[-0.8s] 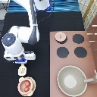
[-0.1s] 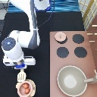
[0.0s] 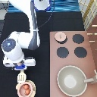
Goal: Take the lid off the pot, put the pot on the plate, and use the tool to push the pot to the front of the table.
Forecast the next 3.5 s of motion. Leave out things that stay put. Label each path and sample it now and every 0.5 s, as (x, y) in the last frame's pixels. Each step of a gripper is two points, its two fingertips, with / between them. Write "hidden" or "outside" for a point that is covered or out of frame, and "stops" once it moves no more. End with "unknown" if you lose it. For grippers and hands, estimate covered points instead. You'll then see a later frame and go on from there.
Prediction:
cream slotted spatula: (22, 74) (25, 78) (25, 74) (24, 69) (28, 67) (32, 66) (35, 65) (37, 63)
pink pot with two brown eggs: (25, 90) (26, 94) stops
cream plate: (27, 89) (28, 93) stops
gripper: (22, 67)/(24, 67) (24, 70)/(27, 70) (25, 66)/(27, 66) (23, 62)/(26, 61) (26, 60)/(28, 59) (30, 59)/(32, 58) (35, 58)/(38, 58) (36, 58)/(40, 57)

